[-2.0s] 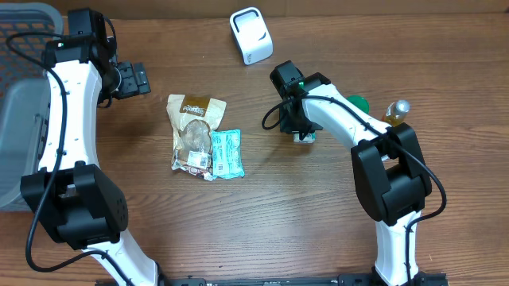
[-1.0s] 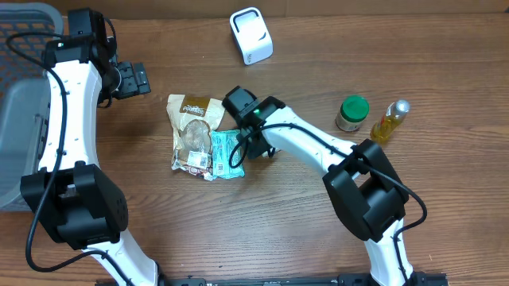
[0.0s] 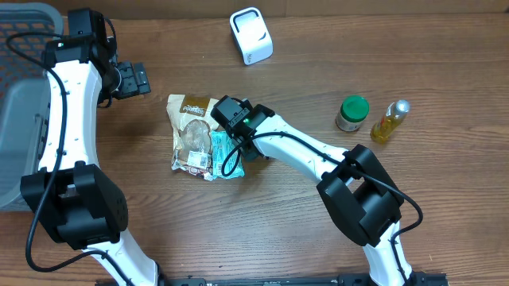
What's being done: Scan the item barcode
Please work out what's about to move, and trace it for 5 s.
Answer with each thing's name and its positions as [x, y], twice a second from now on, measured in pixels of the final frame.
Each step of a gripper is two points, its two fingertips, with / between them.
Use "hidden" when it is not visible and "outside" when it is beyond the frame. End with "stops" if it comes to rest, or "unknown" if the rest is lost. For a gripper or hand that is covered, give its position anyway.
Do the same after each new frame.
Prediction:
small teal tissue pack: hidden hidden hidden [268, 139] [260, 117] [244, 70] [233, 13] [238, 6] [246, 12] [252, 18] [249, 27]
robot's right gripper: [259, 145]/[269, 138] [263, 143]/[267, 141] [264, 142]/[264, 142] [265, 139]/[265, 139] [263, 119]/[263, 119] [247, 68]/[247, 68] [239, 2]/[239, 2] [232, 8]/[232, 8] [253, 16]/[253, 16] [256, 21]/[256, 21] [256, 26]/[256, 26]

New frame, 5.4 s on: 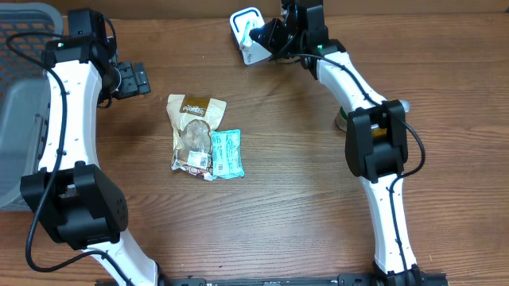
small teal tissue pack: [247, 35] [273, 67] [298, 100] [323, 132] [323, 132] [323, 132] [323, 132] [323, 132] hidden hidden hidden
light teal wipes packet: [227, 154] [227, 154] [227, 154] [227, 154] [227, 154] [227, 154] [227, 154] [228, 153] [239, 148] [252, 142] [260, 139]
robot's right gripper: [255, 38]/[255, 38] [271, 58]/[271, 58] [314, 120]/[314, 120] [322, 127]/[333, 125] [300, 124]/[313, 124] [249, 141]/[267, 136] [226, 151]/[246, 144] [229, 147]/[250, 141] [240, 143]/[262, 140] [264, 133]/[284, 134] [257, 137]/[268, 136]

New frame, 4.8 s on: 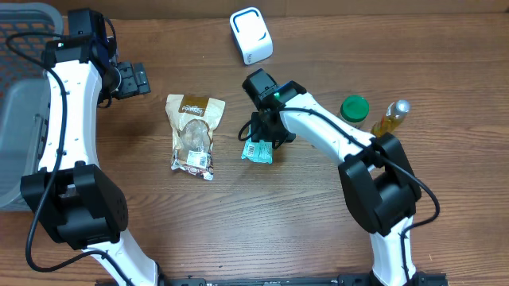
robot's left gripper: [105, 100]/[144, 89] [105, 100]/[144, 89] [105, 100]/[144, 89] [105, 100]/[144, 89] [105, 99]/[144, 88] [154, 99]/[176, 90] [232, 127]/[233, 127] [251, 137]/[252, 137] [248, 144]/[248, 144] [254, 148]/[255, 147] [255, 150]/[255, 150]
robot's right gripper: [259, 137]/[278, 136] [255, 141]/[261, 141] [257, 151]/[266, 150] [249, 150]/[266, 148] [266, 122]/[293, 122] [277, 121]/[305, 125] [269, 120]/[298, 122] [271, 116]/[299, 118] [267, 123]/[293, 125] [267, 124]/[292, 126] [264, 123]/[286, 125]

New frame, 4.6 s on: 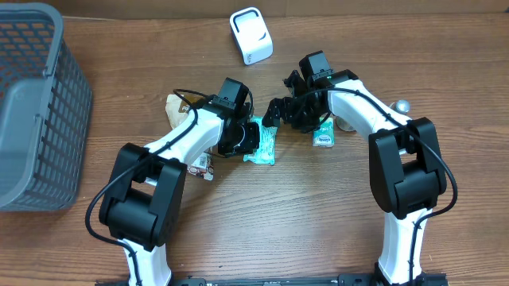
robot's left gripper: [254, 150]/[254, 150] [255, 150]/[255, 150] [255, 150]/[255, 150] [255, 151]/[255, 151] [255, 151]/[255, 151] [250, 154]/[250, 154] [216, 119]/[216, 119] [154, 109]/[191, 102] stops
robot's right gripper: [267, 124]/[292, 126] [264, 123]/[286, 126] [259, 127]/[272, 131] [259, 129]/[267, 132] [257, 132]/[264, 134] [260, 135]/[262, 135] [261, 137]/[262, 137] [265, 130]/[265, 130] [267, 131]/[268, 131] [267, 131]/[268, 131] [274, 131]/[274, 131]

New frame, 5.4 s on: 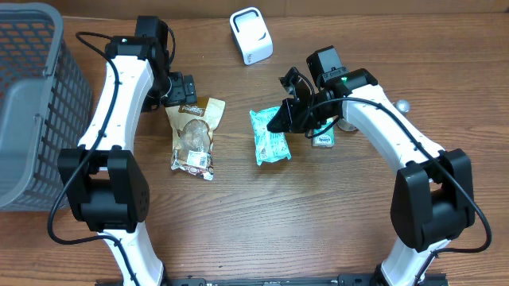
light teal wipes packet: [270, 136] [269, 137] [268, 133] [265, 87] [264, 28] hidden hidden hidden hidden hidden hidden
robot's right gripper: [272, 128]/[272, 128] [272, 130]/[272, 130] [271, 127]/[271, 127] [267, 103]/[267, 103] outside outside [251, 3]/[251, 3] [255, 8]/[255, 8] [252, 19]/[253, 19] [248, 28]/[249, 27] [254, 26]/[254, 26]

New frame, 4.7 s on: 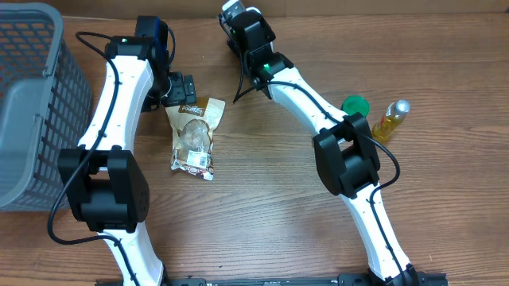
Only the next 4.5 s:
light teal wipes packet: hidden hidden [288, 119] [291, 140] [291, 141] [292, 141] [304, 137] stops
beige and brown snack pouch: [194, 136] [194, 136] [194, 136] [194, 136] [194, 136] [194, 136] [194, 136] [194, 136] [194, 136] [209, 135]
robot's left gripper: [152, 109]/[190, 102] [152, 109]/[190, 102] [152, 109]/[190, 102] [152, 109]/[190, 102] [152, 109]/[190, 102] [152, 109]/[190, 102] [152, 109]/[190, 102] [153, 108]/[190, 100] [169, 127]/[175, 126] [180, 135]/[184, 134]
robot's right gripper: [249, 28]/[250, 27] [263, 32]/[264, 31] [287, 112]/[288, 112] [290, 133]/[292, 132] [273, 128]/[296, 119] [258, 138]/[258, 138] [276, 138]/[282, 136] [238, 139]/[259, 135] [233, 135]/[259, 130] [238, 127]/[266, 124]

